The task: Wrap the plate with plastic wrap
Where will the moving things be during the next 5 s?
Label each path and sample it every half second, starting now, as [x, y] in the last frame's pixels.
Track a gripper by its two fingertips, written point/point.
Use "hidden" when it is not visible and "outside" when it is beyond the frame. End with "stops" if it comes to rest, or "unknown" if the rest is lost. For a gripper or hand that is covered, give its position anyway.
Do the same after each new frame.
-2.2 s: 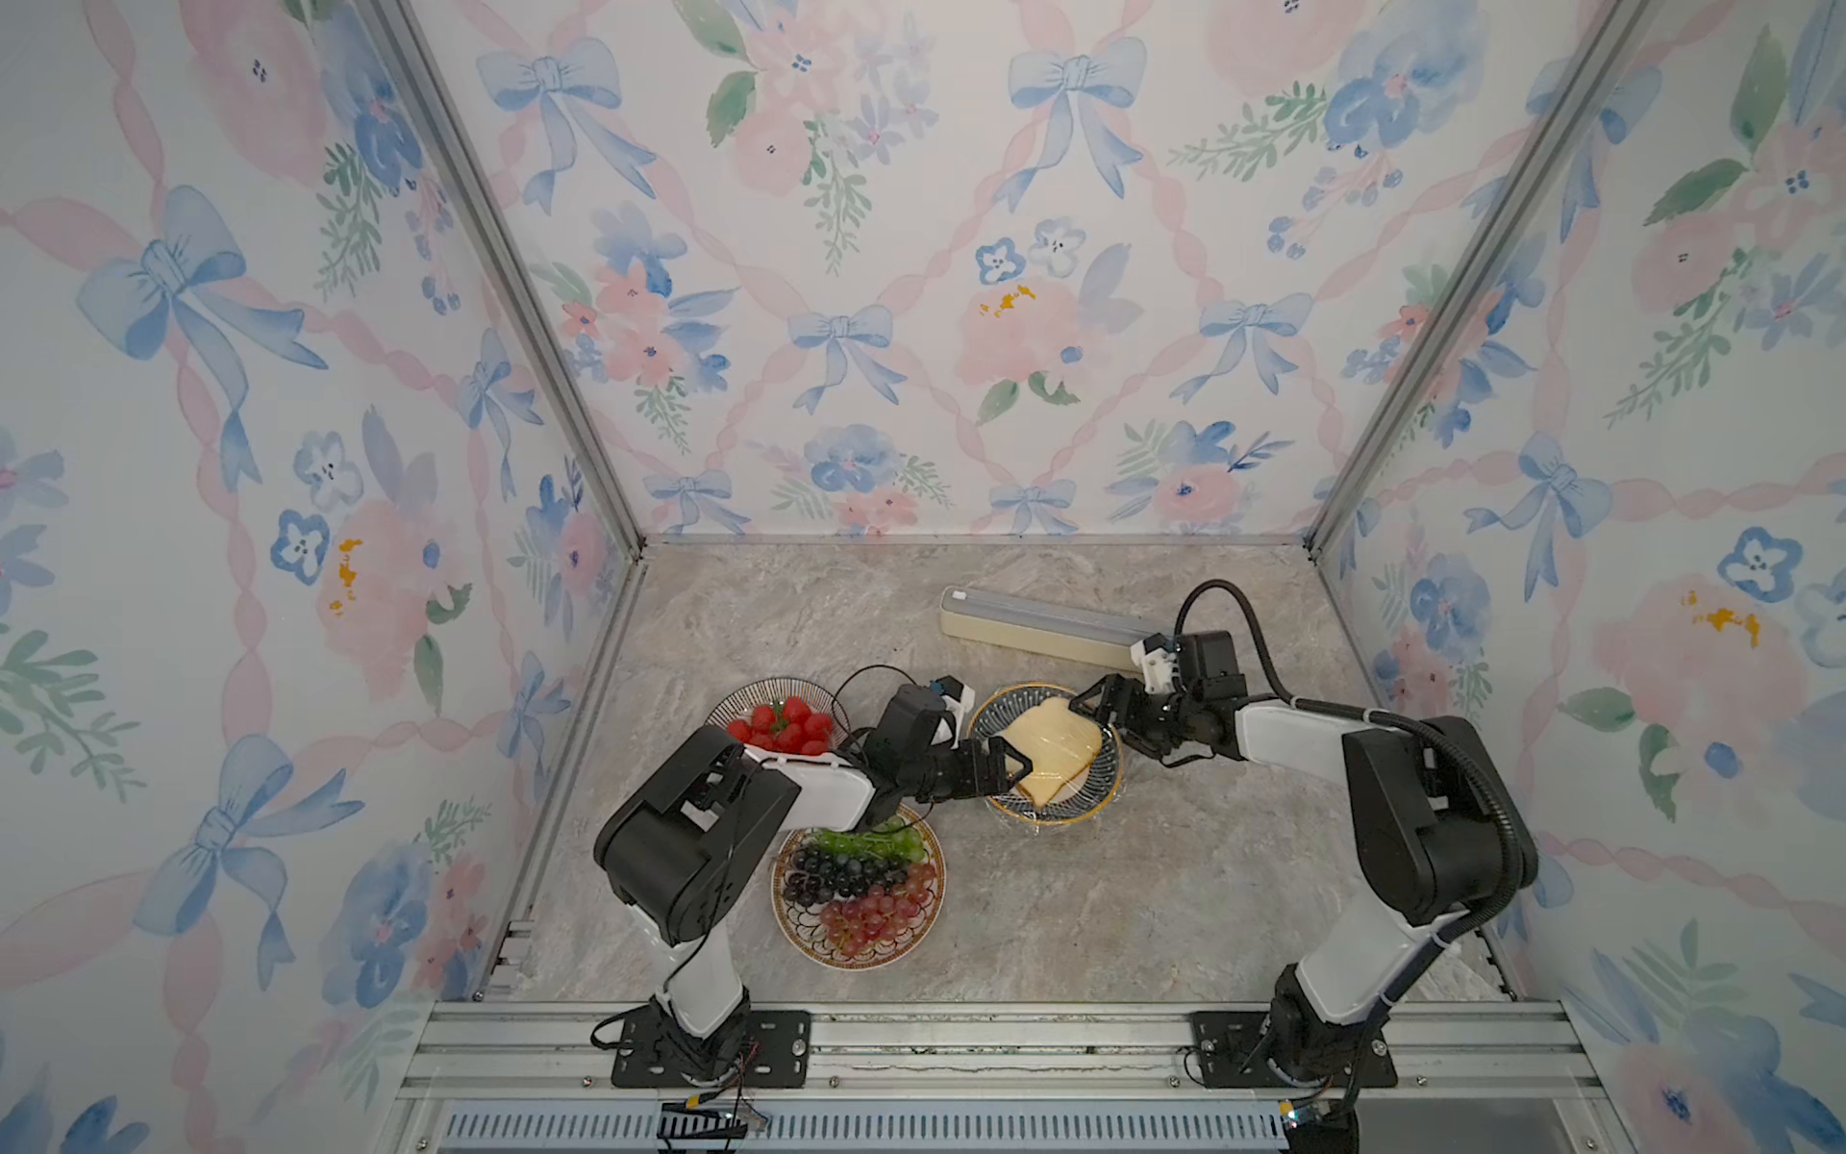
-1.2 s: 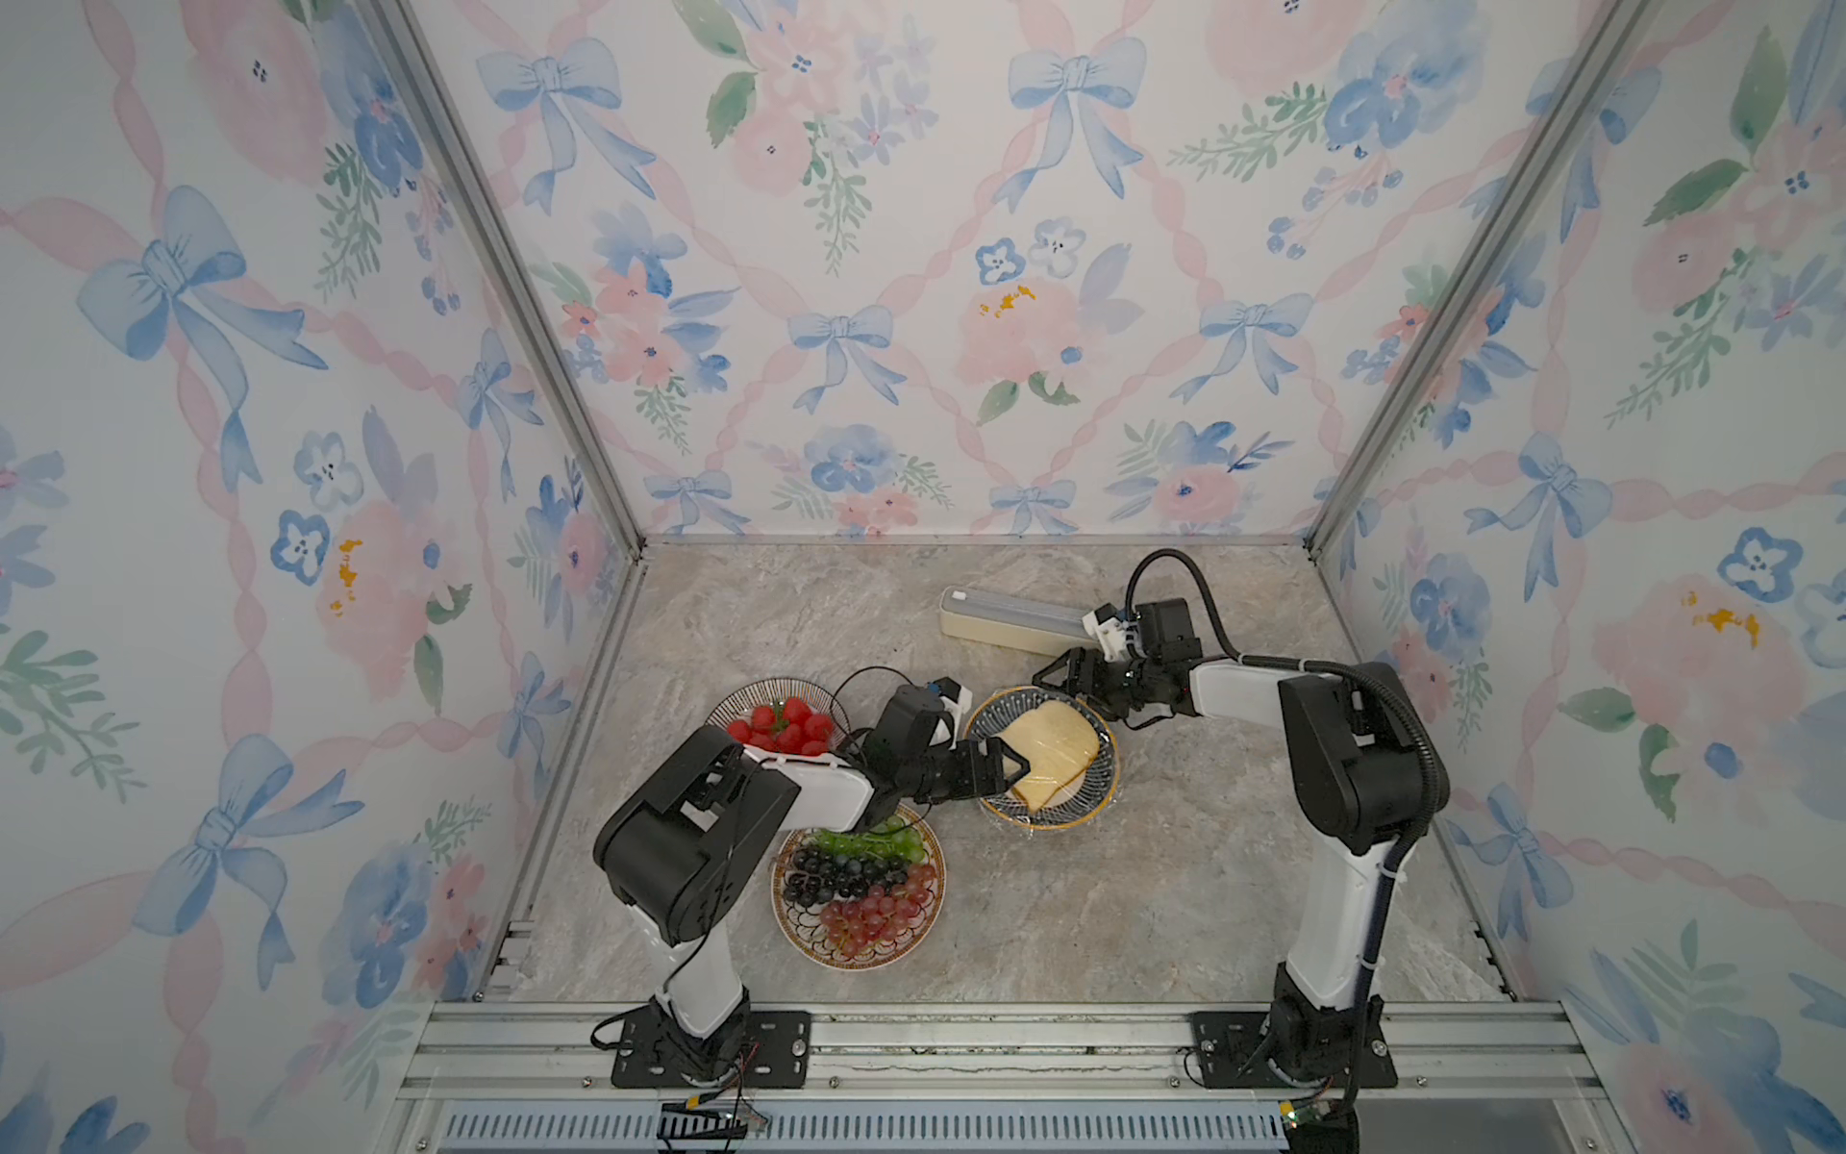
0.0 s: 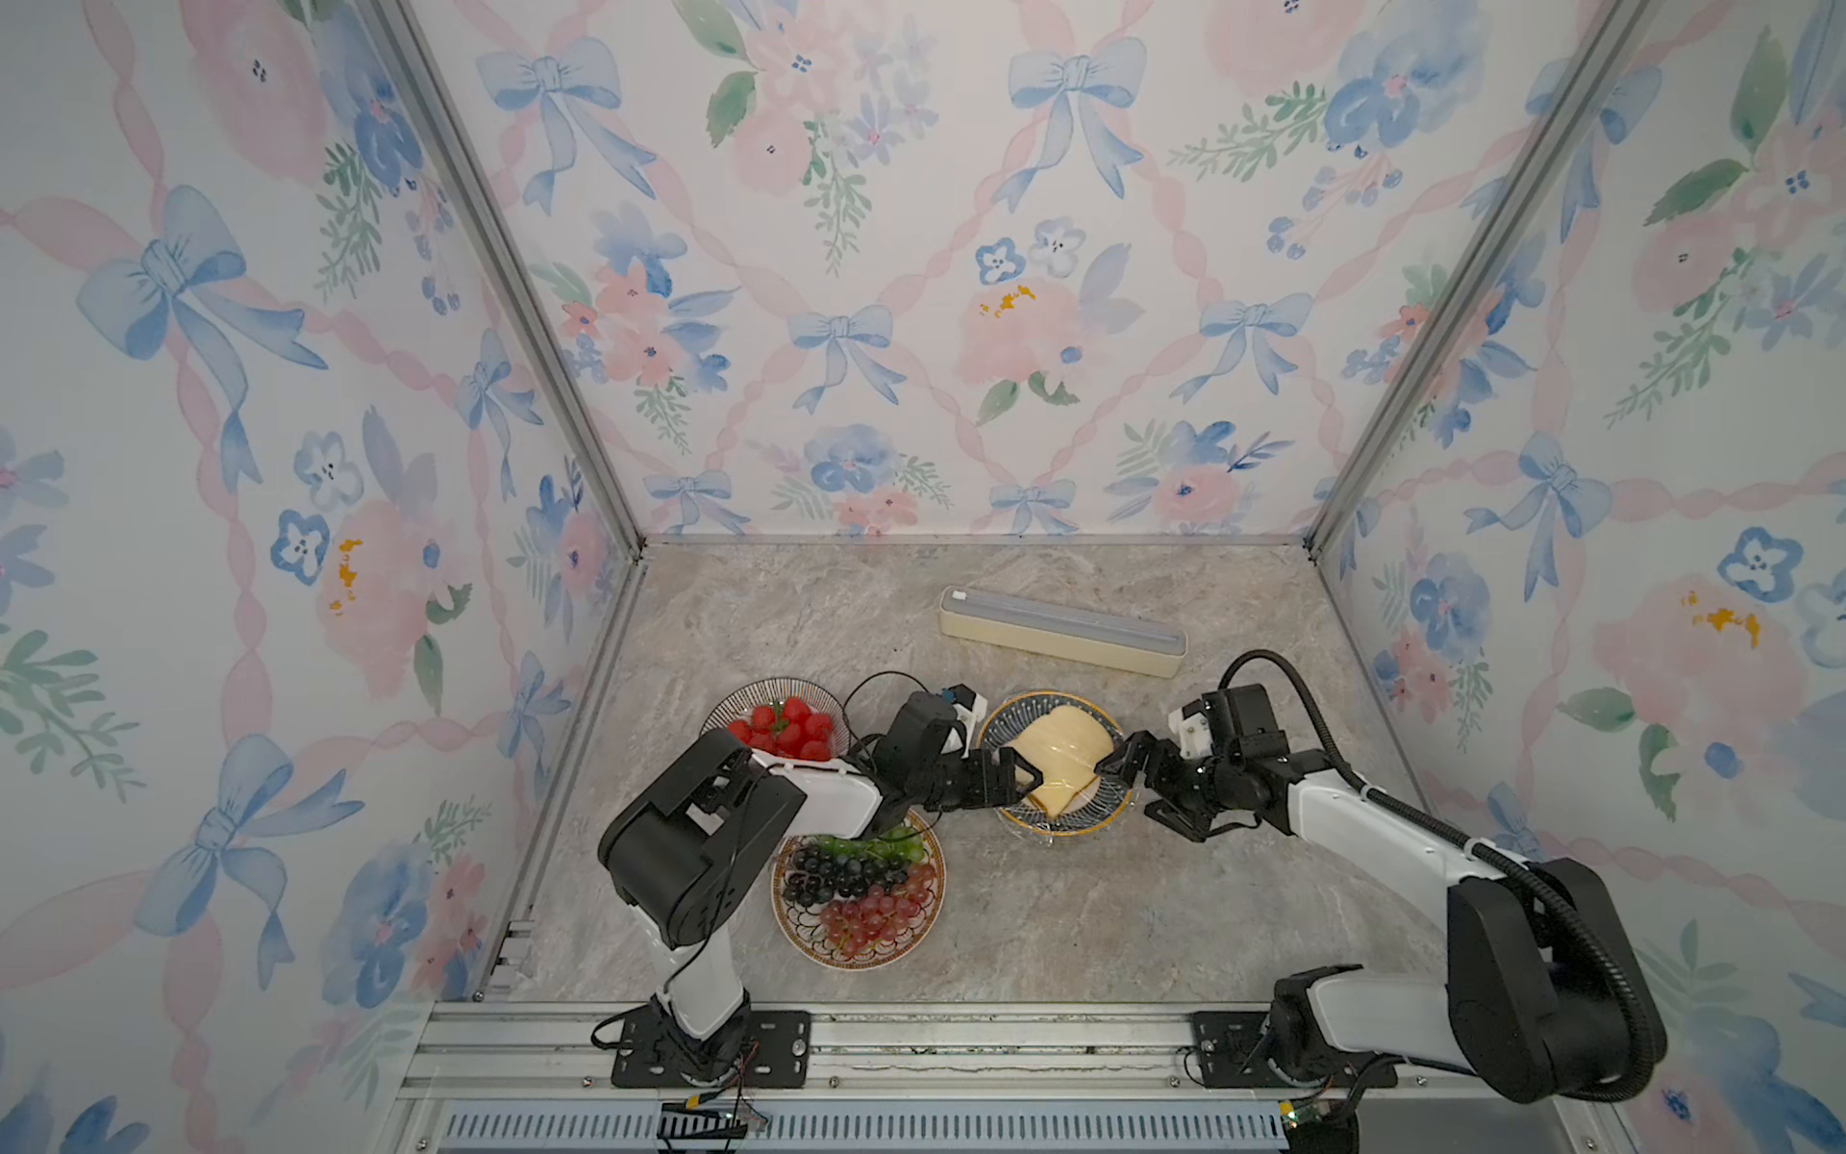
blue patterned plate with bread: [1056, 765] [1058, 762] [1056, 750] [1059, 745] [1061, 744] [1061, 744] [1073, 740] stops
robot's left gripper: [994, 787]/[1042, 780] [1007, 801]/[1056, 797] [990, 783]/[1041, 779] [980, 746]/[1031, 744] [997, 777]/[1050, 780] [987, 752]/[1039, 752] [1010, 784]/[1063, 790] [987, 750]/[1040, 751] [1014, 763]/[1067, 768] stops
robot's right gripper: [1098, 770]/[1144, 810] [1076, 731]/[1116, 774] [1117, 712]/[1160, 752] [1082, 744]/[1125, 786] [1086, 710]/[1132, 749] [1097, 757]/[1145, 798] [1095, 719]/[1137, 765] [1097, 758]/[1141, 803] [1086, 734]/[1124, 784] [1090, 762]/[1128, 815] [1078, 742]/[1112, 797]

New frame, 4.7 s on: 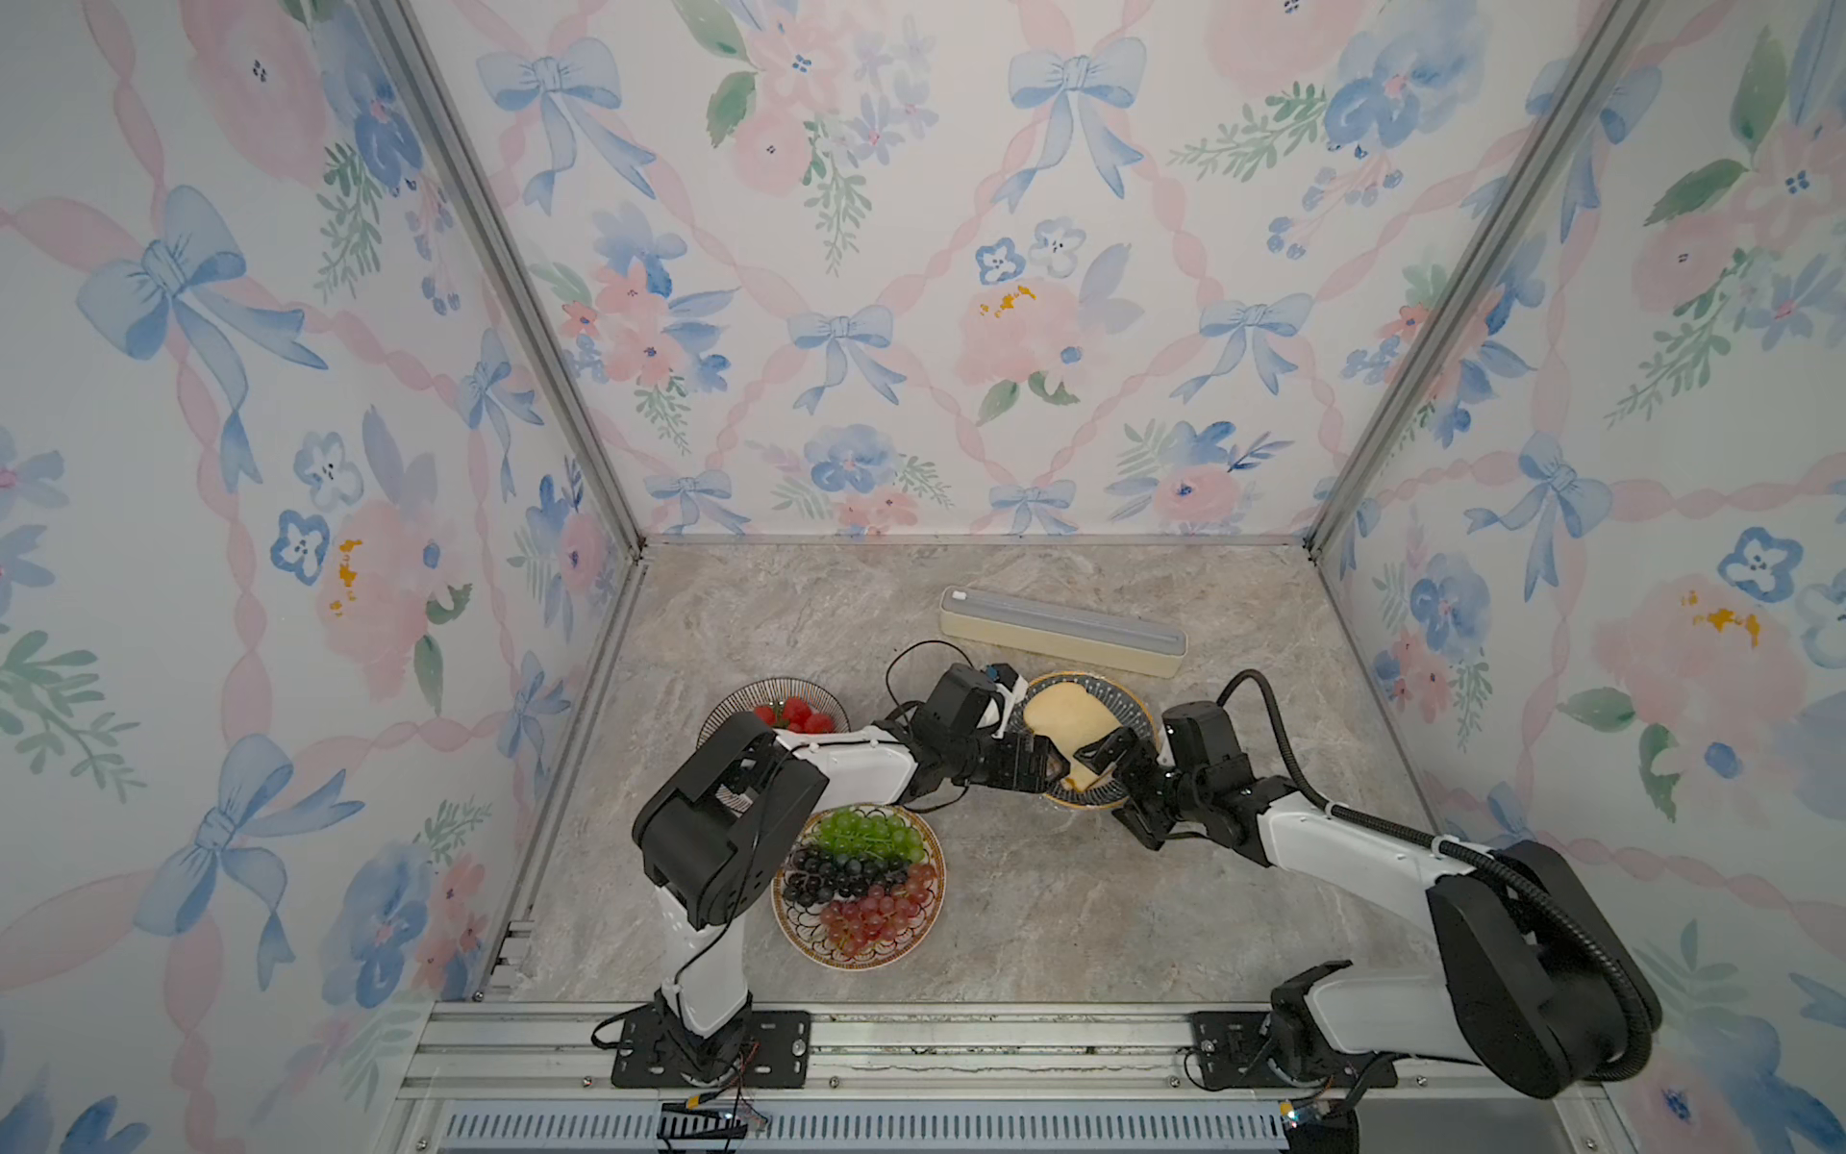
blue patterned plate with bread: [1085, 739] [1082, 736] [1084, 736] [1087, 736] [1110, 738] [1147, 741] [1189, 745] [1228, 747] stops
plate of grapes: [857, 880] [857, 880] [857, 880] [857, 880] [857, 880] [857, 880] [857, 880] [857, 880] [866, 879] [922, 870] [994, 860]
robot's left gripper: [1016, 764]/[1068, 770] [1019, 766]/[1072, 772] [995, 746]/[1050, 754] [817, 686]/[881, 676] [777, 701]/[839, 684] [778, 708]/[840, 691] [772, 727]/[836, 708] [752, 796]/[820, 763] [761, 876]/[818, 823] [837, 873]/[891, 827] [925, 823]/[982, 789]
robot's right gripper: [1078, 756]/[1113, 811] [1089, 749]/[1127, 803] [1121, 735]/[1192, 752] [1004, 715]/[1067, 685] [978, 708]/[1026, 665] [1031, 715]/[1079, 676] [1132, 736]/[1183, 700] [1123, 713]/[1188, 685] [1123, 690]/[1196, 670] [1116, 694]/[1190, 676] [1111, 788]/[1160, 793]

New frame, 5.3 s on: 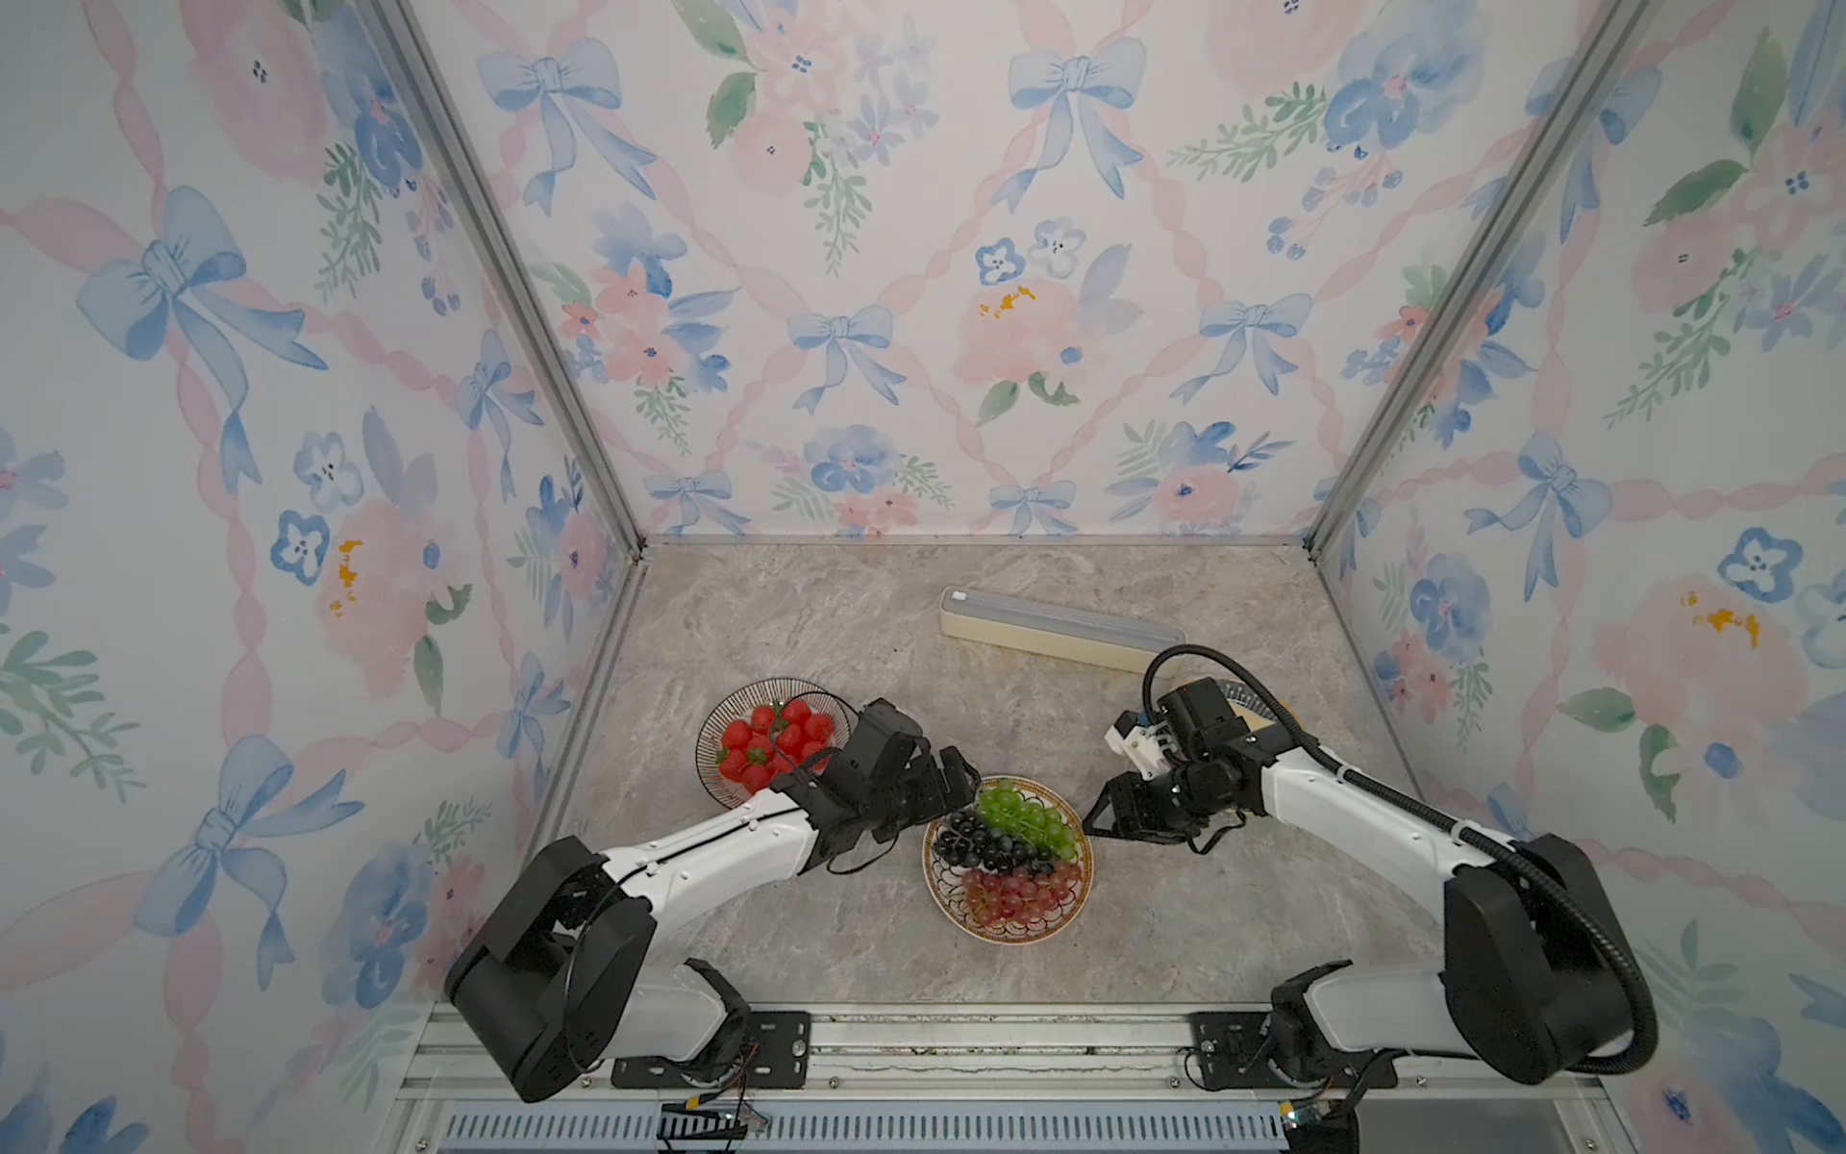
plate of grapes: [1007, 860] [1013, 853] [1021, 799] [1018, 758] stops
long plastic wrap dispenser box: [1061, 632] [1061, 632] [1061, 632] [1061, 632] [1061, 632] [1061, 632] [1046, 643] [1024, 659] [1001, 676] stops
robot's left gripper: [918, 807]/[978, 779] [899, 791]/[958, 763] [875, 743]/[937, 720] [860, 641]/[925, 630] [898, 578]/[951, 568] [948, 595]/[995, 586] [933, 605]/[981, 596] [913, 643]/[965, 636] [856, 626]/[913, 614] [863, 671]/[914, 653] [873, 677]/[924, 660]
robot's right gripper: [1085, 829]/[1113, 833] [1085, 843]/[1088, 843] [1106, 795]/[1108, 796] [1085, 734]/[1104, 742] [1170, 612]/[1219, 638] [1140, 612]/[1188, 638] [1117, 619]/[1165, 642] [1079, 649]/[1129, 667] [1075, 612]/[1133, 616] [1050, 651]/[1105, 647] [1049, 656]/[1103, 654]

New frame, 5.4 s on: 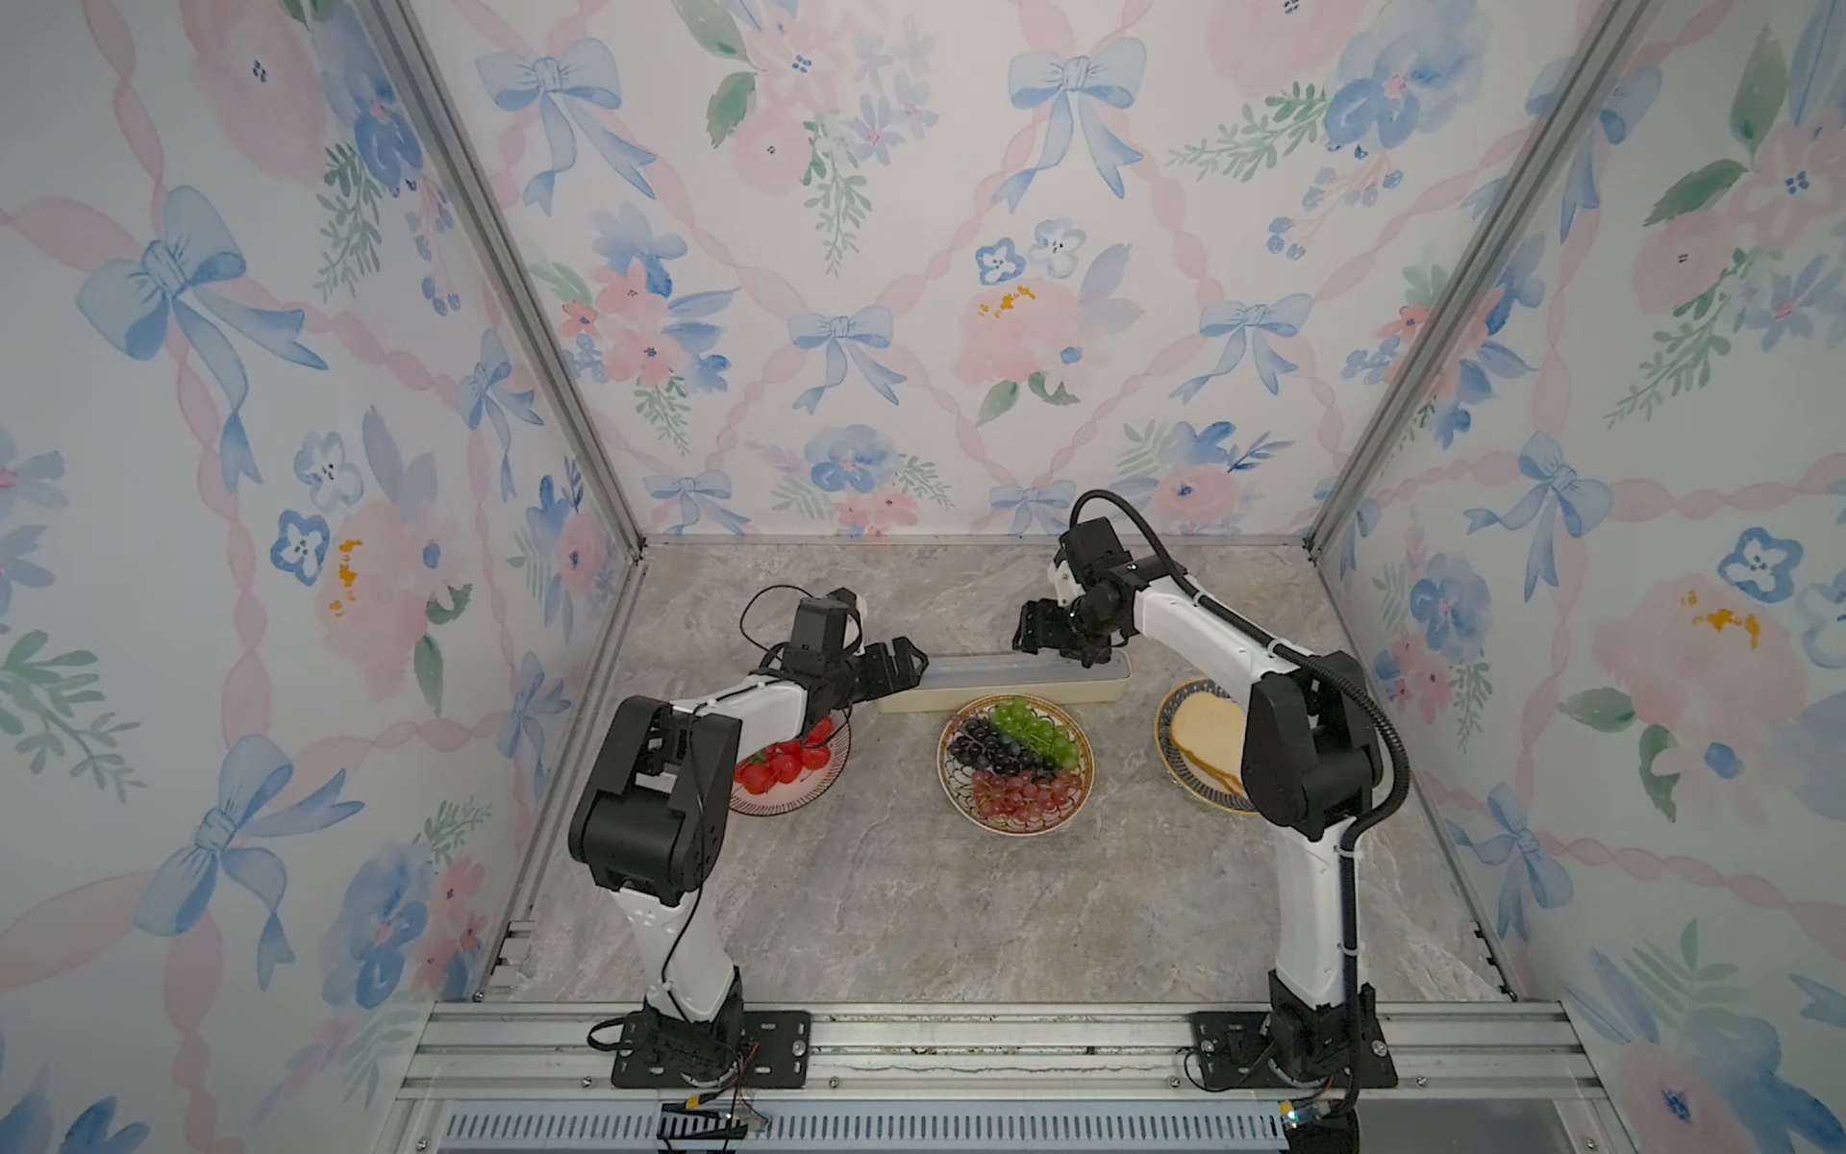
robot's left gripper: [876, 679]/[928, 662] [883, 684]/[935, 667] [881, 668]/[934, 657] [881, 662]/[935, 655] [882, 664]/[935, 657] [883, 664]/[936, 657] [918, 633]/[971, 656] [995, 626]/[1036, 660] [1006, 619]/[1042, 648] [991, 626]/[1019, 650] [982, 624]/[1011, 649]
robot's right gripper: [1013, 646]/[1061, 653] [937, 634]/[975, 644] [1074, 613]/[1111, 596] [1073, 643]/[1086, 626] [1069, 646]/[1082, 630] [1066, 651]/[1067, 649] [1074, 631]/[1075, 630] stops

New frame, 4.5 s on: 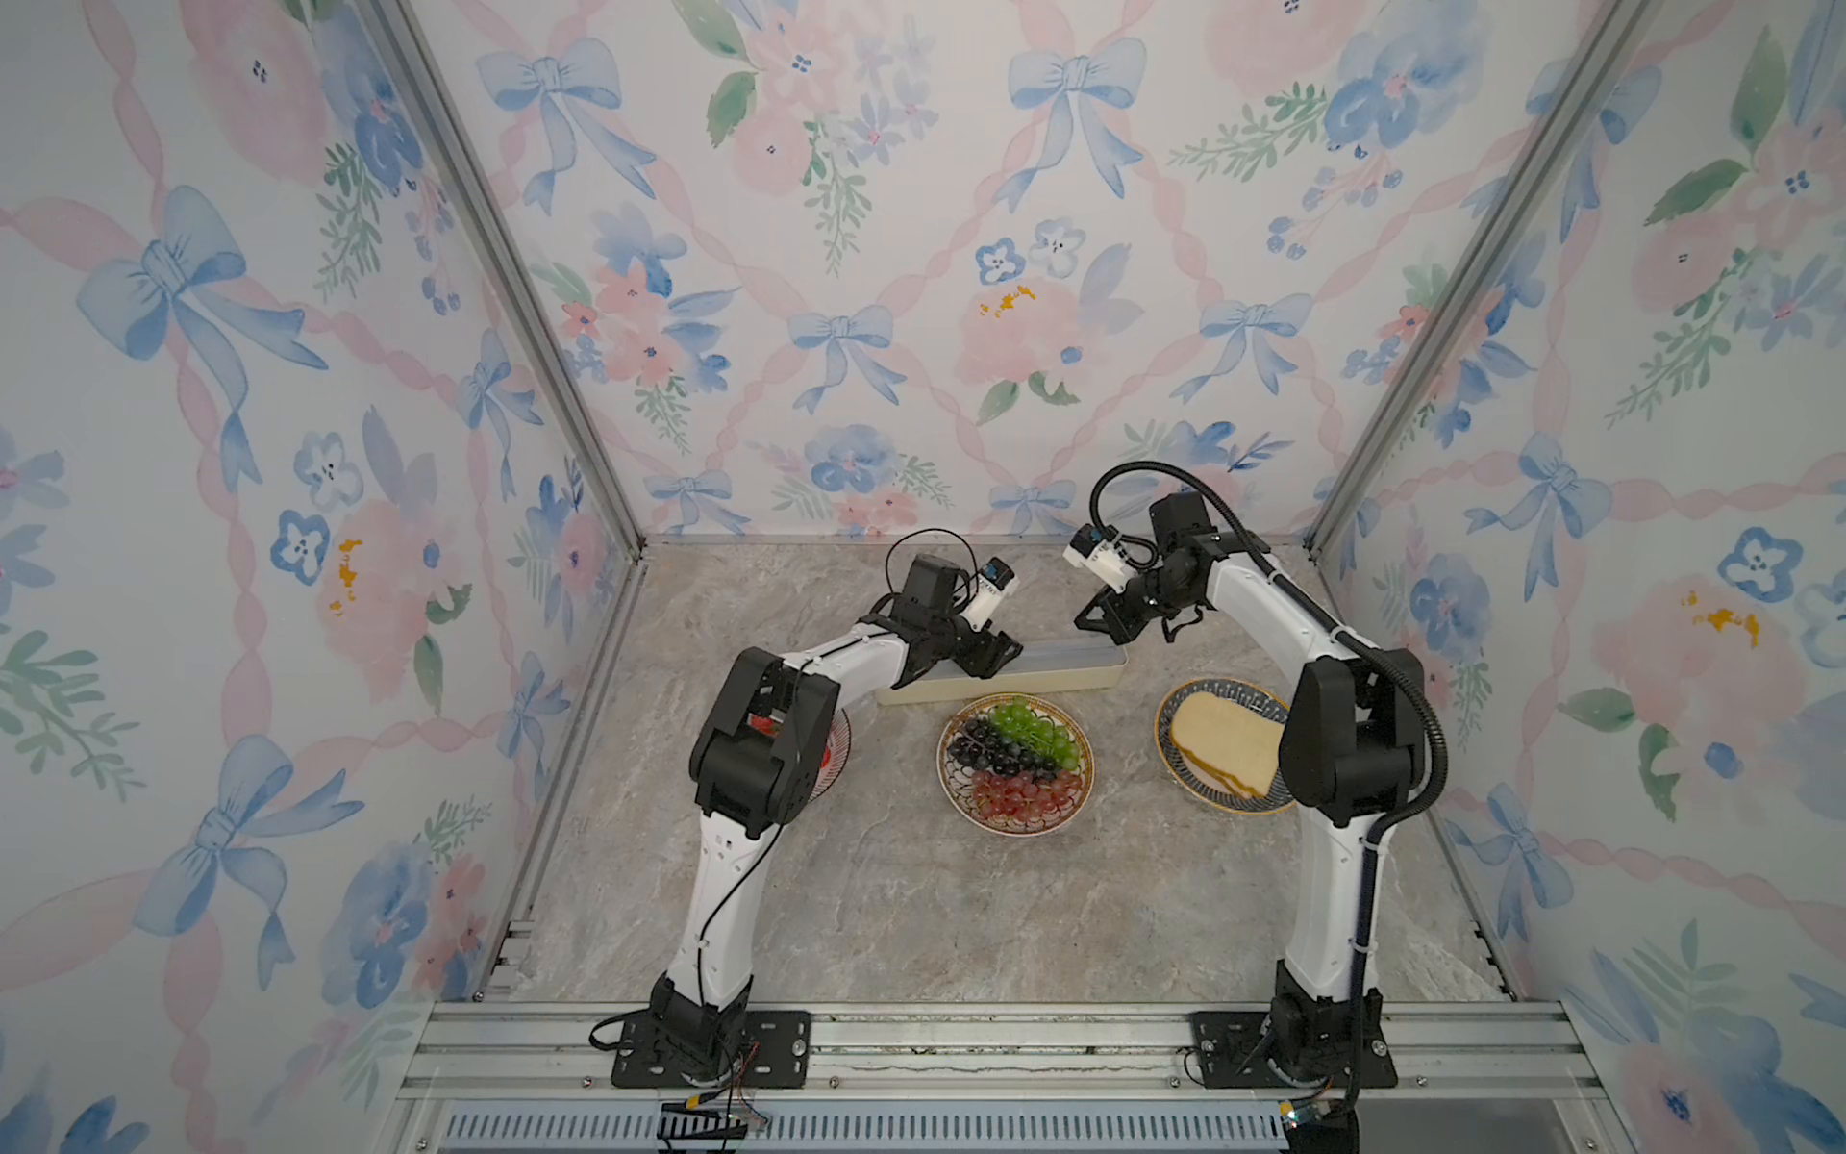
robot's left gripper: [991, 626]/[1019, 650] [982, 624]/[1011, 649] [958, 585]/[997, 619] [941, 585]/[981, 620] [957, 592]/[993, 628] [984, 599]/[1017, 637] [984, 608]/[1010, 638] [966, 616]/[990, 645] [930, 619]/[950, 646] [939, 643]/[940, 645] [940, 620]/[941, 622]
robot's right gripper: [1075, 623]/[1076, 623] [1072, 619]/[1073, 618] [1066, 616]/[1097, 585] [1049, 633]/[1065, 612] [1049, 640]/[1049, 640] [1049, 634]/[1050, 633] [1051, 632]/[1051, 631] [1053, 633]/[1054, 632] [1054, 632]/[1055, 631] [1055, 632]/[1056, 632] [1065, 599]/[1065, 599]

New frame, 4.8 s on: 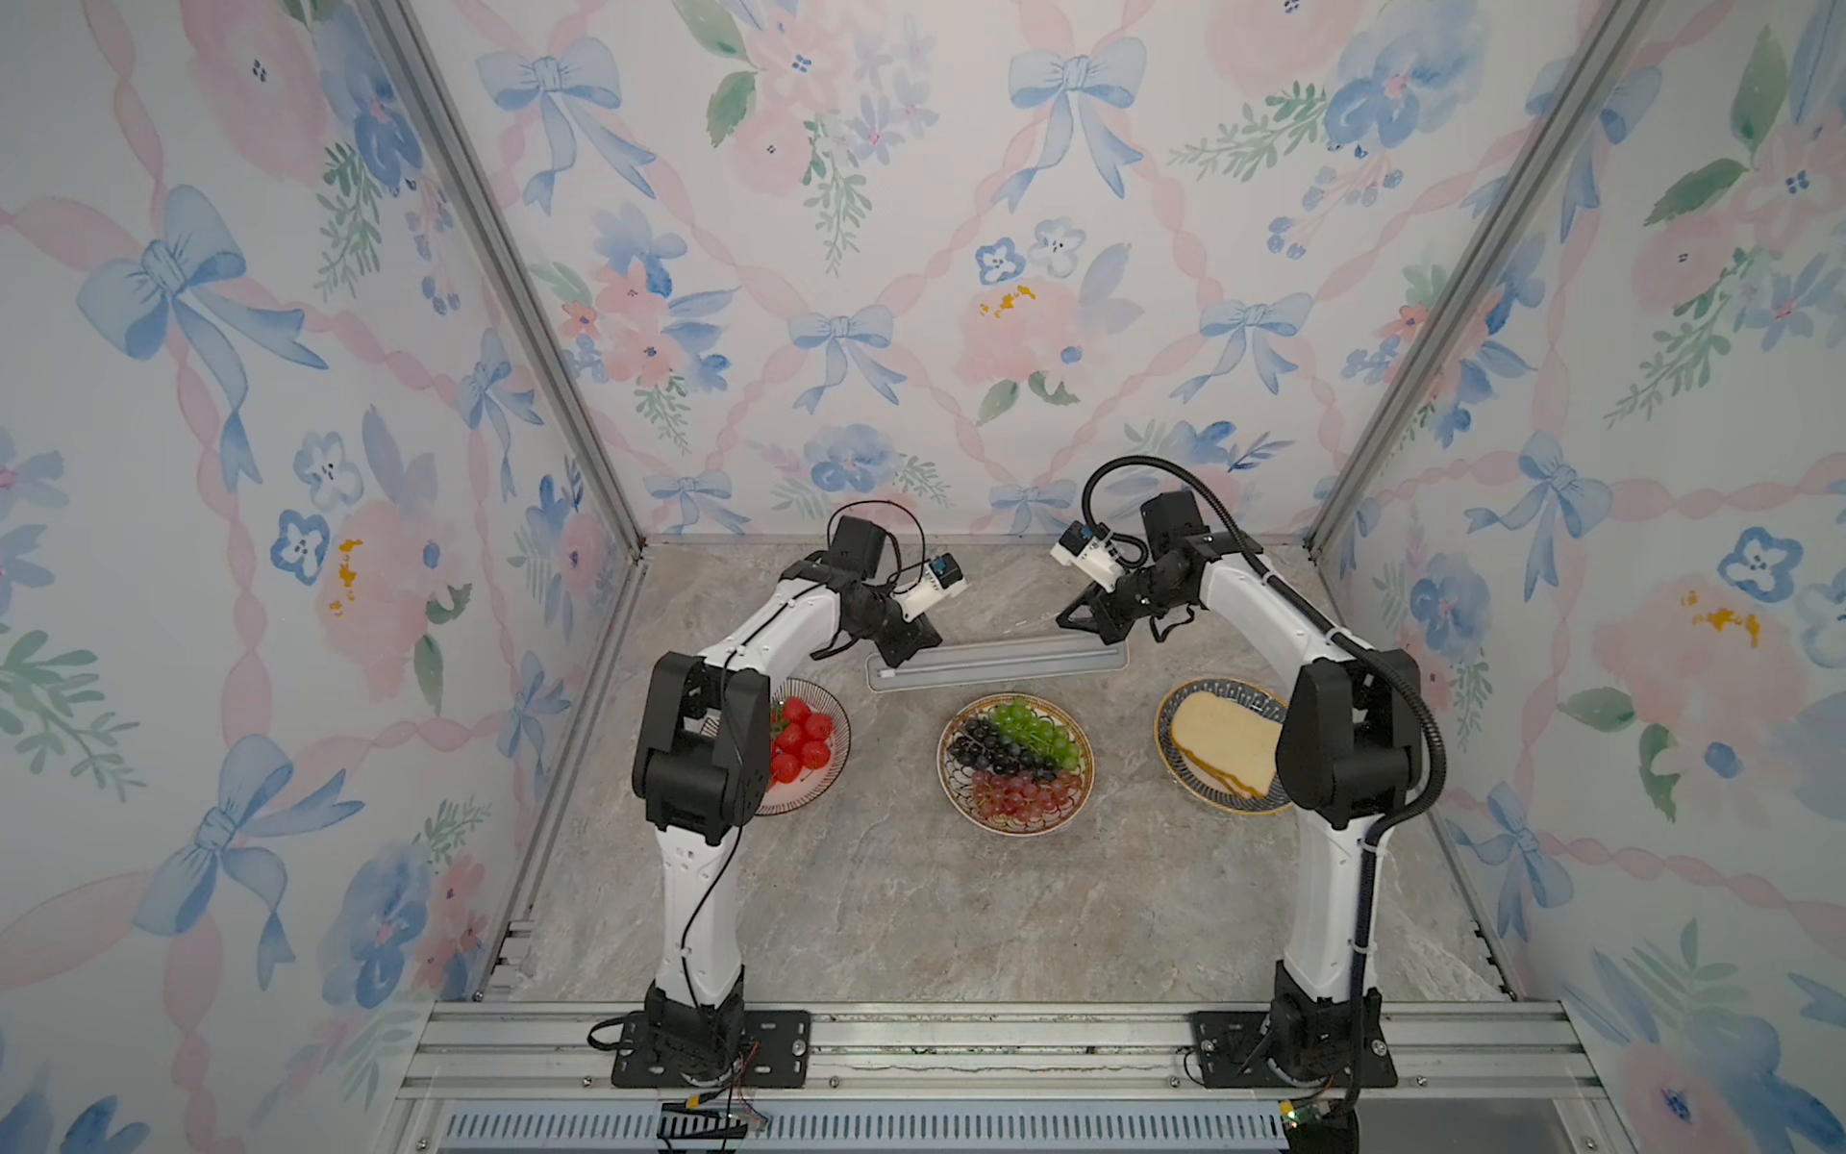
long plastic wrap dispenser box: [998, 661] [1007, 612] [1009, 583] [1006, 590] [1012, 615] [1011, 624] [1013, 621] [1015, 602] stops
robot's left gripper: [938, 640]/[939, 642] [943, 576]/[944, 578] [946, 544]/[947, 546] [956, 550]/[957, 552] [965, 557]/[966, 559] [967, 565]/[968, 567] [966, 548]/[967, 550] [963, 518]/[964, 520] [962, 499]/[963, 501] stops
robot's right gripper: [1060, 621]/[1061, 620] [1076, 574]/[1077, 573] [1082, 542]/[1083, 541] [1088, 543]/[1089, 542] [1082, 574]/[1083, 573] [1081, 583]/[1081, 582] [1083, 571]/[1084, 570] [1095, 528]/[1096, 527] [1099, 514]/[1101, 513] [1102, 502]/[1103, 500] [1102, 494]/[1103, 493]

